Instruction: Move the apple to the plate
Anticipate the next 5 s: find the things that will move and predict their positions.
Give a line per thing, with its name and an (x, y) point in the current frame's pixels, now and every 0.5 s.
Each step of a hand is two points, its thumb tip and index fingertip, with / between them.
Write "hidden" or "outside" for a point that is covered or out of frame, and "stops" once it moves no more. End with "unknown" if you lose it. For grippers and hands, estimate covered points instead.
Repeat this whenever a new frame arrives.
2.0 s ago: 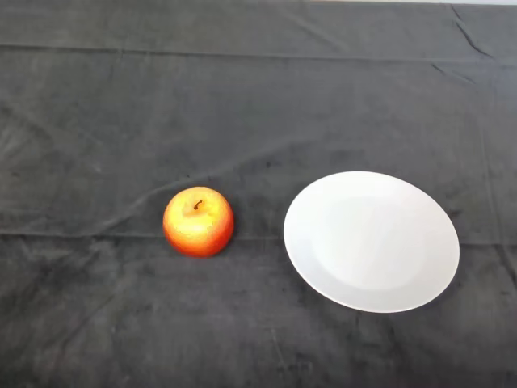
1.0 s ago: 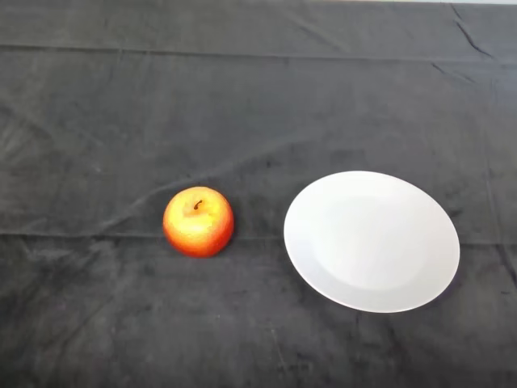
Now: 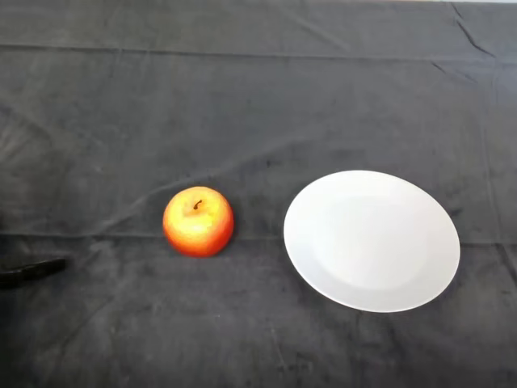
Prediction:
red and yellow apple: (198, 222) (198, 222) (198, 222) (198, 222) (216, 231) (242, 238) (263, 222) (319, 211) (347, 238) (360, 241) (348, 231)
black robot hand: (66, 263)/(0, 147) (111, 266)/(12, 138) (161, 278)/(85, 130) (200, 294)/(144, 131) (235, 298)/(229, 181) (250, 282)/(262, 195) (268, 268)/(286, 176) (316, 259)/(350, 167) (335, 281)/(385, 201) (347, 283)/(398, 210) (347, 281)/(395, 155)

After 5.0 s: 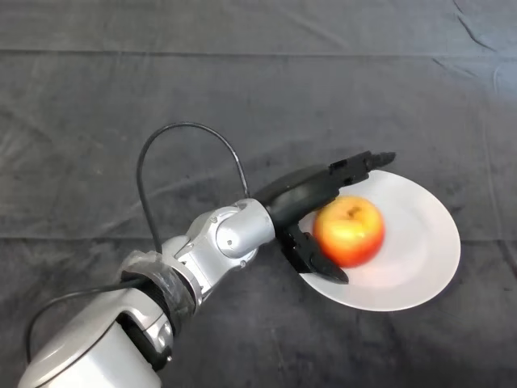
black robot hand: (347, 281)/(395, 155) (279, 257)/(313, 112) (220, 222)/(221, 60) (178, 238)/(149, 77) (118, 238)/(65, 82) (74, 251)/(0, 112) (5, 262)/(0, 133) outside outside outside outside

